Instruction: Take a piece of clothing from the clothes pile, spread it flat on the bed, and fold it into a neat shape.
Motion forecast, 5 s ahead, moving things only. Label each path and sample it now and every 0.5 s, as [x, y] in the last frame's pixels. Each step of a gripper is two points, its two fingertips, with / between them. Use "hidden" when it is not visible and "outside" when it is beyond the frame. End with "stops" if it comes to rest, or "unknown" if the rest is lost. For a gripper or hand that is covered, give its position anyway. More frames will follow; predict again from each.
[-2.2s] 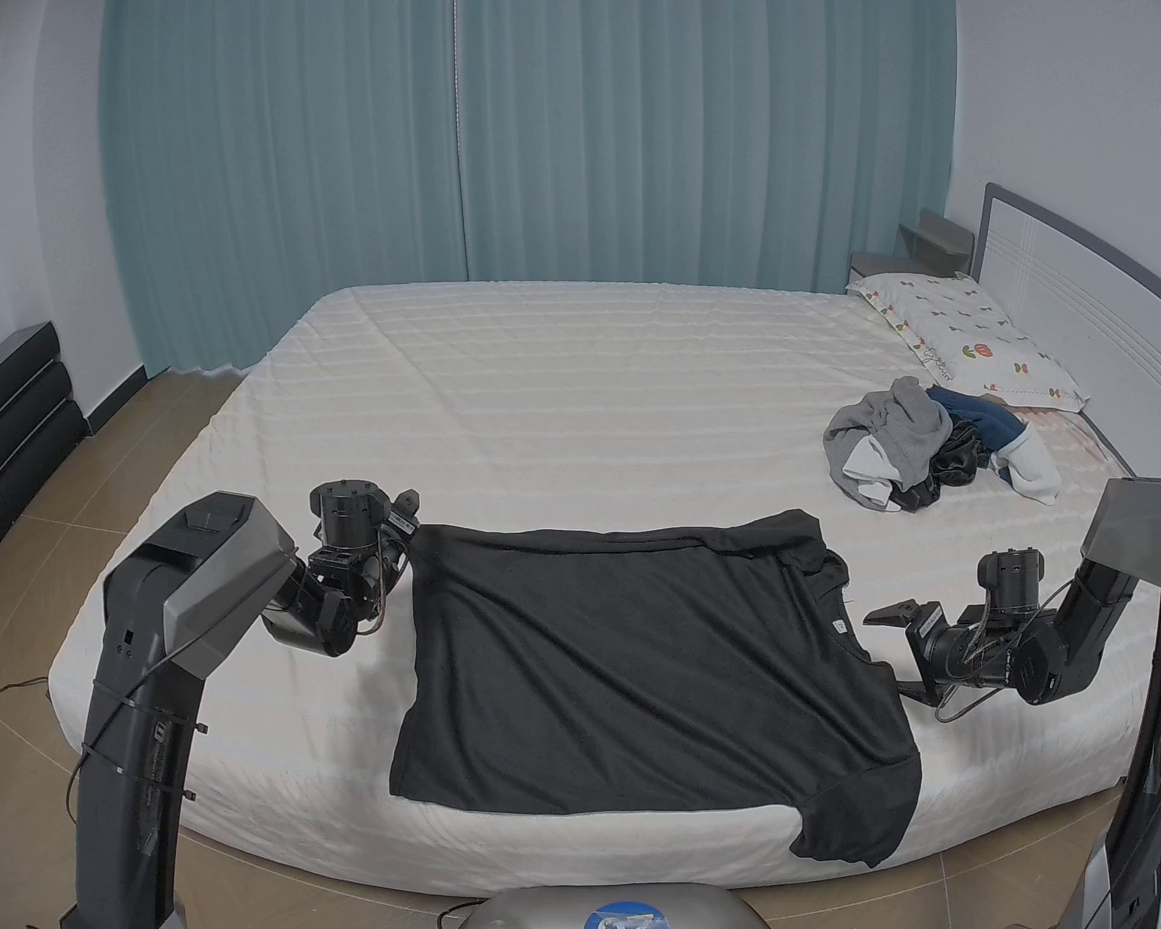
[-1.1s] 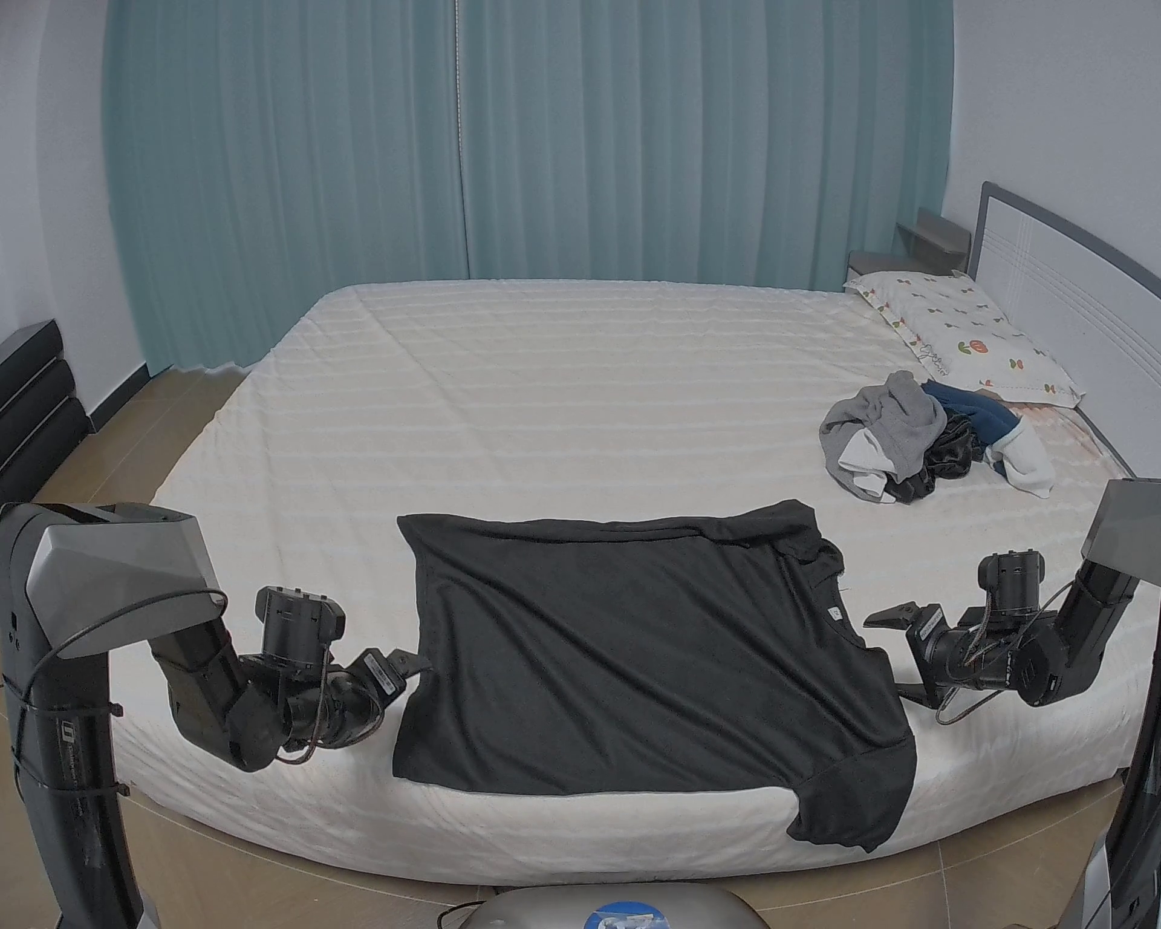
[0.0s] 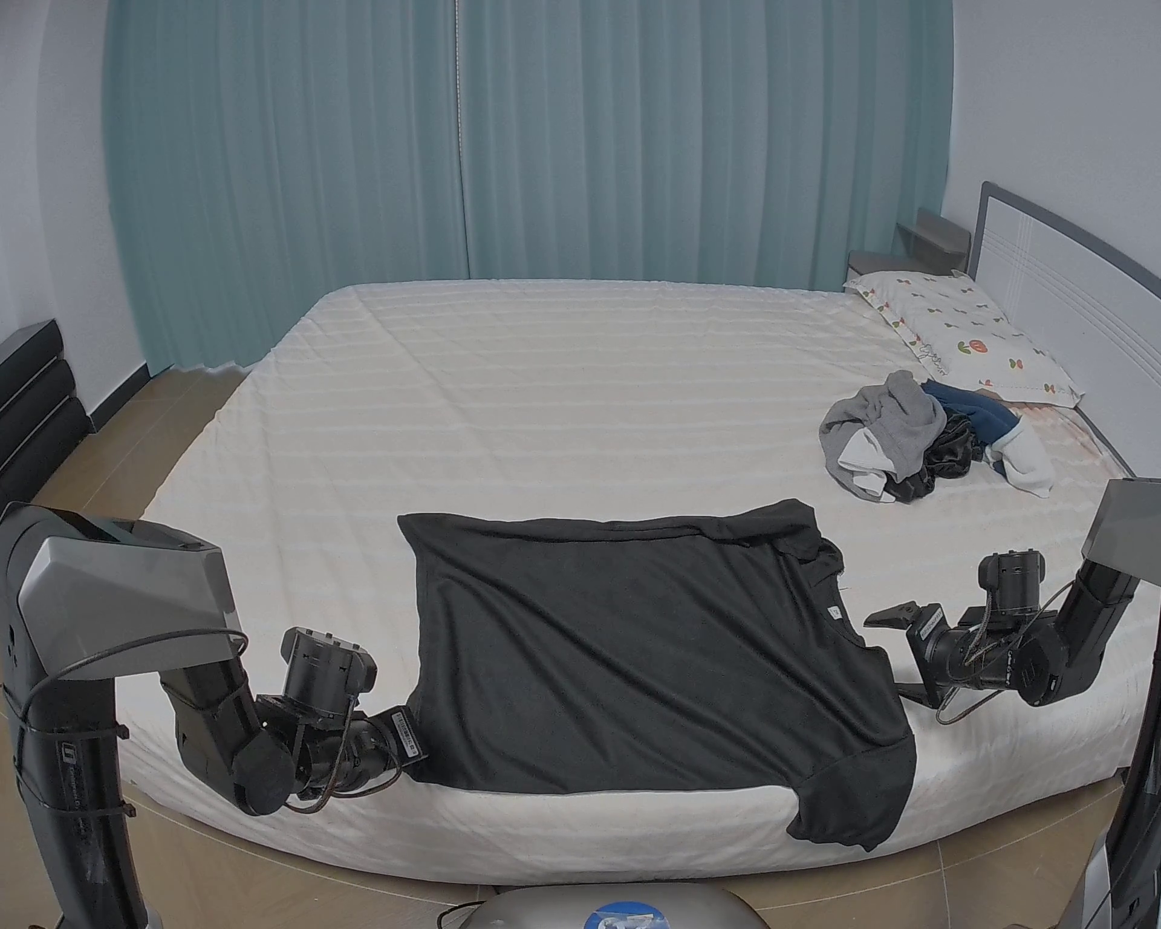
black T-shirt: [657, 664] [651, 664] [638, 664] [623, 666] [616, 666] [611, 667] [606, 668] [618, 669] [628, 681] [632, 709] [635, 726]
robot's left gripper: [411, 740]/[415, 739] [372, 745]/[376, 744] [326, 734]/[330, 734] [295, 750]/[299, 749] [271, 747]/[275, 746] [270, 746]/[282, 745] [279, 726]/[349, 710] [292, 691]/[354, 655] [298, 691]/[356, 648] [317, 679]/[365, 622] [332, 668]/[371, 606]
robot's right gripper: [870, 615]/[896, 679] [876, 618]/[906, 678] [877, 637]/[913, 689] [855, 649]/[899, 693] [855, 645]/[898, 690] [857, 640]/[899, 686] [864, 621]/[900, 674] [873, 604]/[908, 660] [879, 583]/[910, 642] [855, 558]/[887, 620] [825, 535]/[865, 589]

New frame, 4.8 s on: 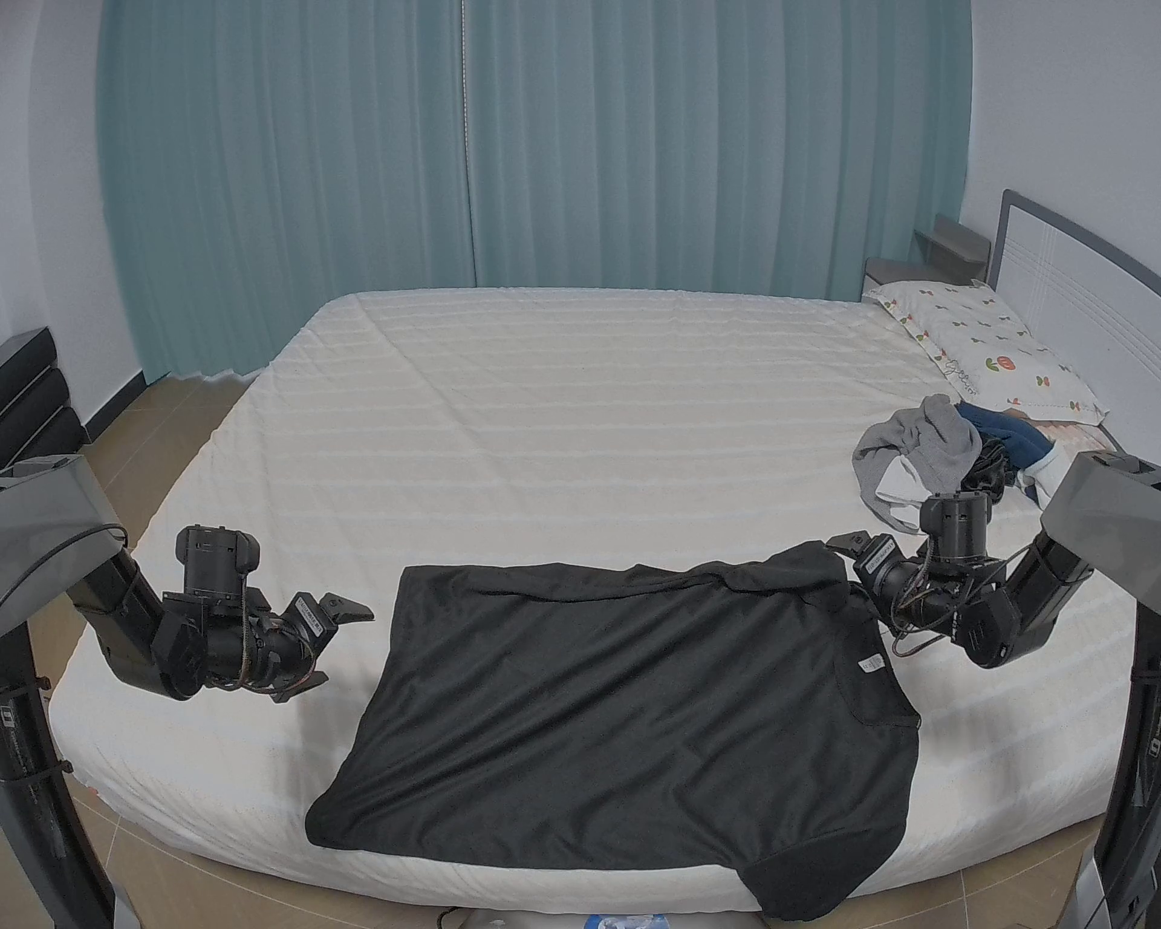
robot's right gripper: [834, 539]/[870, 599] [815, 546]/[857, 591] [837, 539]/[840, 542] [844, 465]/[846, 468] [828, 468]/[842, 481] [821, 487]/[862, 527] [781, 489]/[822, 536] [754, 509]/[795, 556] [757, 523]/[801, 571] [750, 490]/[788, 540] [760, 442]/[796, 490]

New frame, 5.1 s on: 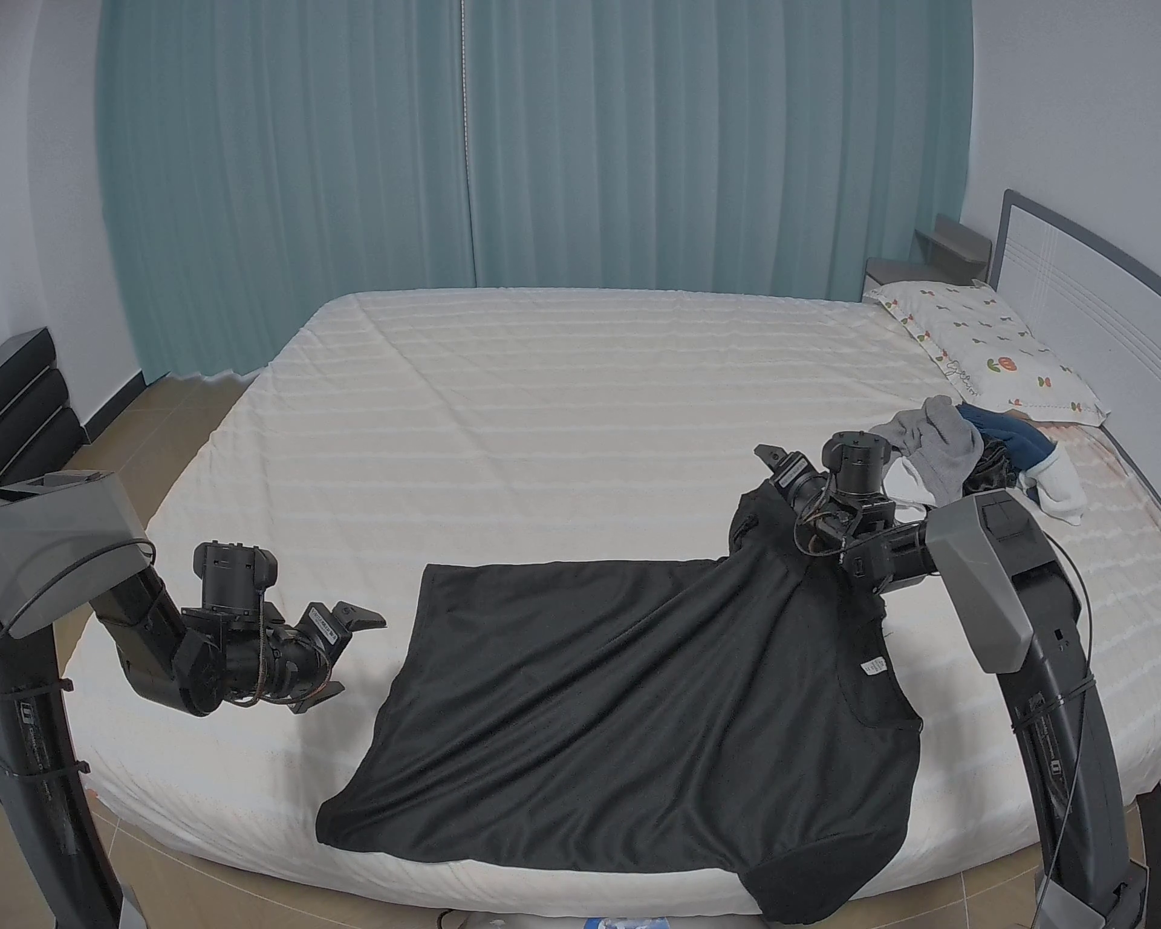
black T-shirt: [653, 715] [653, 715] [653, 715] [654, 714] [656, 712] [657, 711] [657, 711] [657, 711] [654, 705] [648, 691] [642, 686]
robot's left gripper: [342, 683]/[383, 621] [342, 683]/[383, 621] [342, 683]/[383, 621] [342, 683]/[383, 621] [343, 653]/[382, 590] [382, 574]/[422, 516] [417, 577]/[463, 525] [423, 584]/[469, 535] [434, 558]/[437, 555] [395, 528]/[398, 524] [390, 538]/[393, 534]
robot's right gripper: [769, 444]/[806, 491] [824, 491]/[866, 533] [818, 513]/[862, 549] [851, 529]/[853, 531] [865, 517]/[868, 519] [861, 521]/[863, 523] [853, 518]/[856, 521] [852, 518]/[854, 520] [852, 512]/[855, 514] [857, 474]/[859, 476] [842, 479]/[845, 482]

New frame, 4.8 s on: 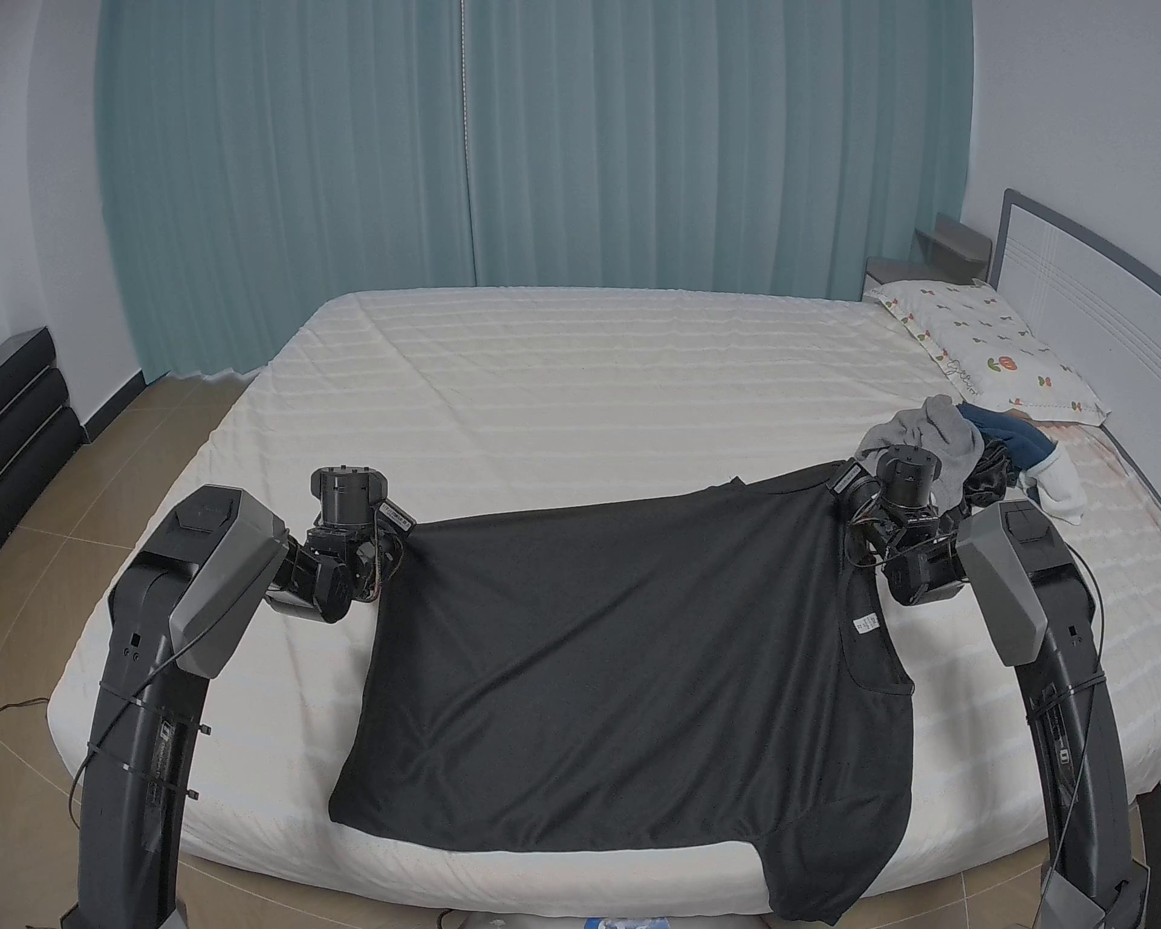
black T-shirt: [644, 682] [642, 691] [642, 691] [645, 673] [648, 655] [649, 649] stops
robot's left gripper: [390, 532]/[392, 529] [382, 563]/[412, 520] [372, 567]/[409, 510] [362, 610]/[401, 545] [363, 679]/[402, 611] [359, 704]/[408, 646] [359, 707]/[408, 649] [353, 737]/[413, 691] [345, 752]/[410, 713] [345, 753]/[409, 721] [363, 770]/[368, 768]
robot's right gripper: [850, 464]/[852, 466] [819, 479]/[858, 512] [839, 509]/[881, 549] [870, 579]/[910, 628] [884, 654]/[921, 701] [866, 688]/[908, 728] [889, 719]/[892, 721] [913, 728]/[915, 729] [913, 727]/[915, 728] [912, 726]/[914, 727] [914, 714]/[917, 716]

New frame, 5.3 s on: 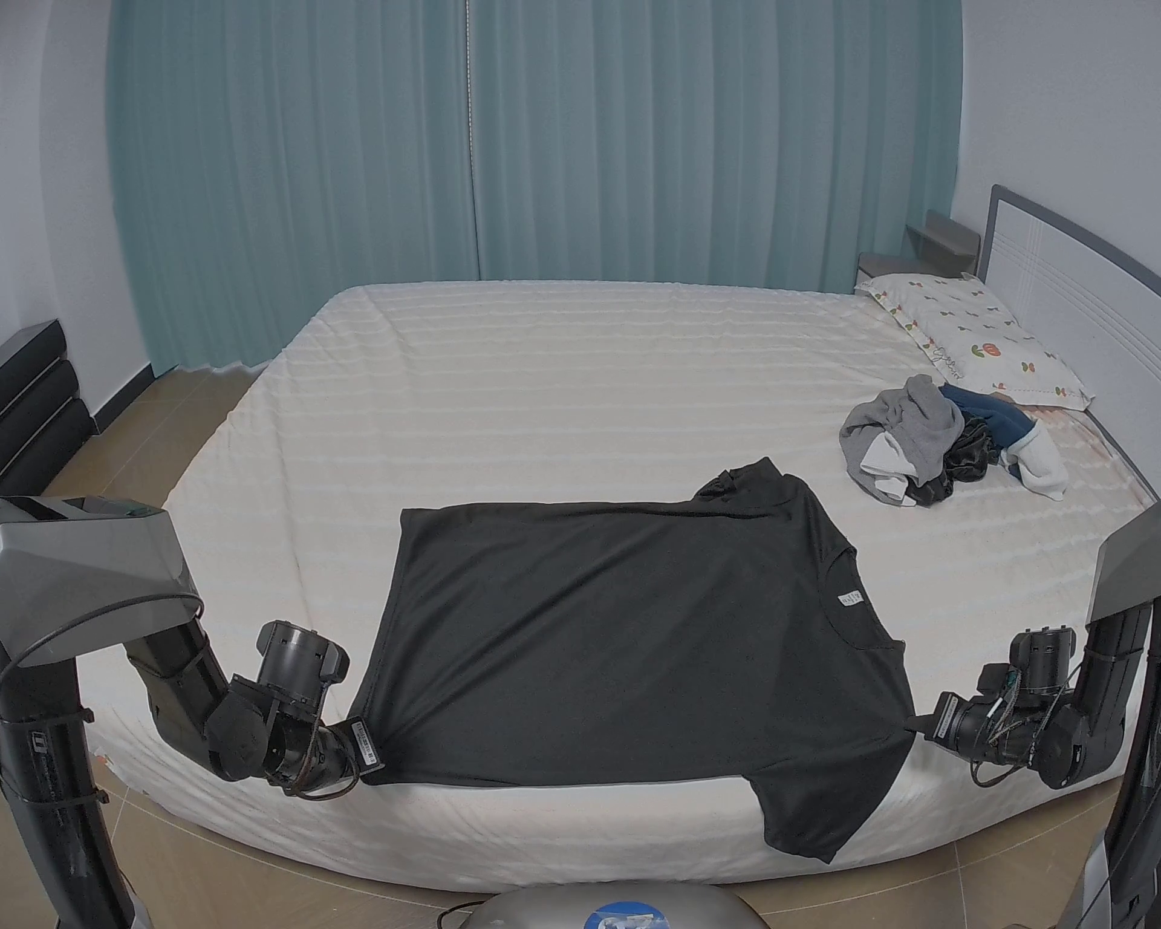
black T-shirt: [651, 646] [649, 648] [649, 648] [650, 647] [653, 643] [658, 635] [657, 620] stops
robot's left gripper: [357, 763]/[362, 761] [333, 765]/[389, 744] [335, 734]/[398, 694] [339, 713]/[395, 663] [341, 747]/[395, 698] [344, 760]/[399, 711] [342, 746]/[395, 694] [345, 746]/[397, 694] [345, 745]/[398, 692] [354, 703]/[398, 639] [353, 716]/[396, 654]
robot's right gripper: [912, 715]/[915, 716] [887, 696]/[929, 725] [890, 694]/[927, 726] [882, 699]/[920, 730] [880, 713]/[921, 739] [880, 728]/[924, 747] [870, 707]/[914, 730] [880, 708]/[886, 712] [889, 668]/[891, 669] [866, 680]/[905, 705] [845, 698]/[887, 716]

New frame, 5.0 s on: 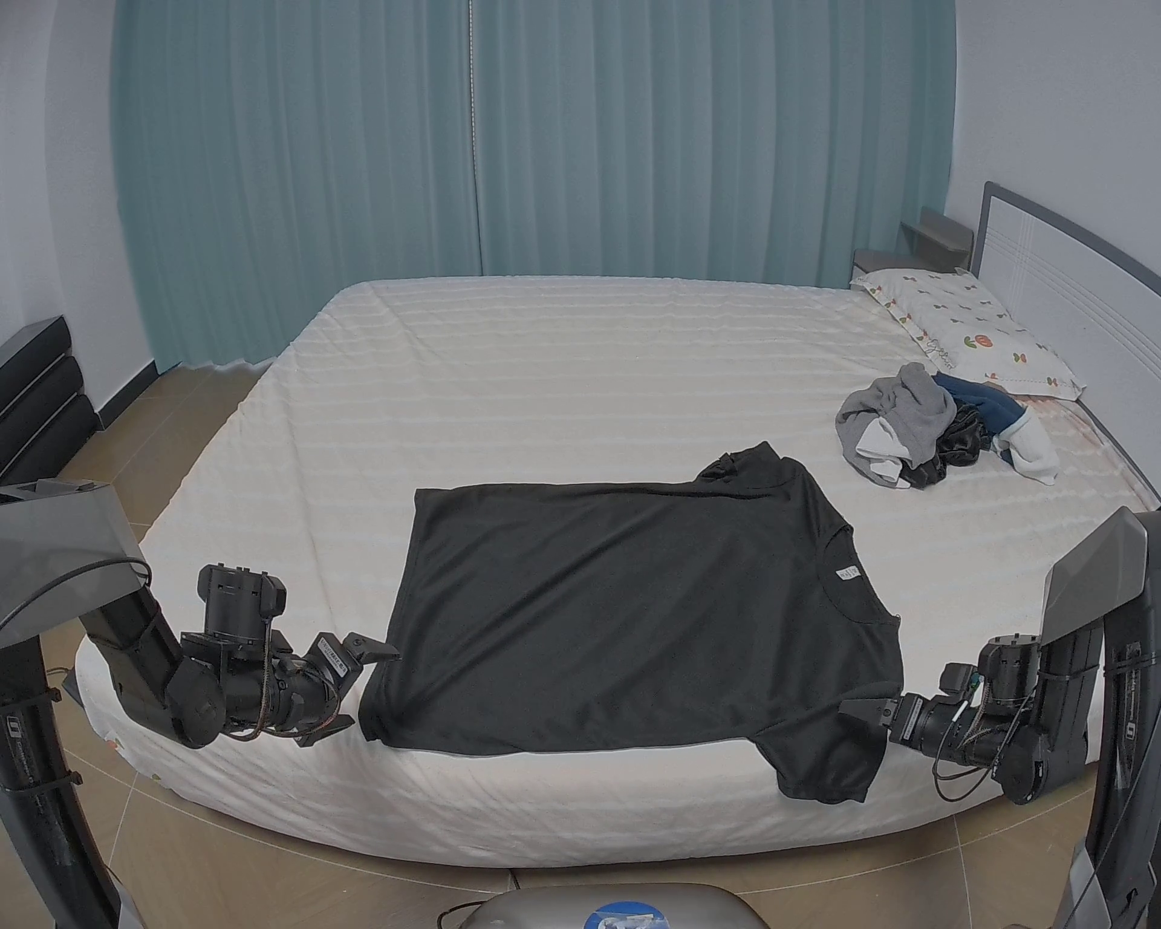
black T-shirt: [657, 617] [657, 617] [659, 617] [659, 617] [660, 617] [662, 621] [660, 631] [659, 642] [660, 660] [661, 666] [664, 635]
robot's left gripper: [353, 716]/[396, 654] [350, 722]/[397, 663] [345, 728]/[403, 685] [366, 734]/[427, 693] [389, 721]/[399, 715] [374, 742]/[378, 740] [361, 772]/[366, 770] [360, 777]/[364, 776] [352, 798]/[356, 797] [346, 799]/[351, 798] [338, 699]/[342, 696]
robot's right gripper: [845, 698]/[887, 716] [853, 709]/[876, 718] [885, 720]/[887, 722] [890, 717]/[892, 719] [898, 718]/[900, 719] [914, 725]/[916, 726] [918, 744]/[920, 744] [919, 747]/[922, 747] [933, 778]/[935, 779] [945, 767]/[948, 767] [954, 686]/[956, 688]

